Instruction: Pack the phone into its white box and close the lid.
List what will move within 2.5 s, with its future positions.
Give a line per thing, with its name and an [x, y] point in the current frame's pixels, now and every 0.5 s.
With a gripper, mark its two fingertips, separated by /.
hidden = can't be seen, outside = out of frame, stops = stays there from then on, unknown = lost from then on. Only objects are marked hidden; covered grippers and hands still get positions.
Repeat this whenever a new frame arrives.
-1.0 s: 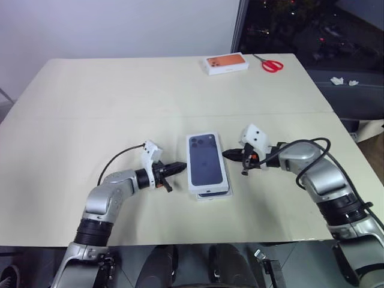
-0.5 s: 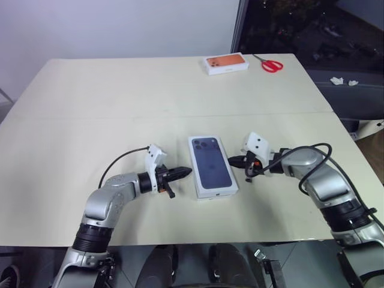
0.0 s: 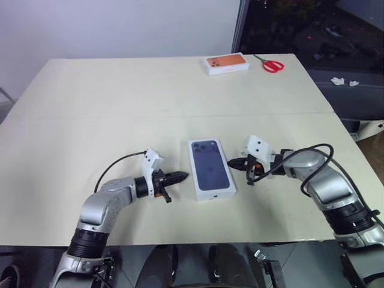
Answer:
left gripper: [188, 173]/[188, 175] [191, 153]/[191, 155] [197, 164]/[197, 166] [175, 157]/[175, 159] [134, 154]/[141, 165] [112, 158]/[126, 175]
right gripper: [227, 162]/[227, 164] [226, 149]/[226, 150] [220, 162]/[220, 163] [221, 150]/[221, 151] [231, 140]/[229, 155] [240, 142]/[236, 167]

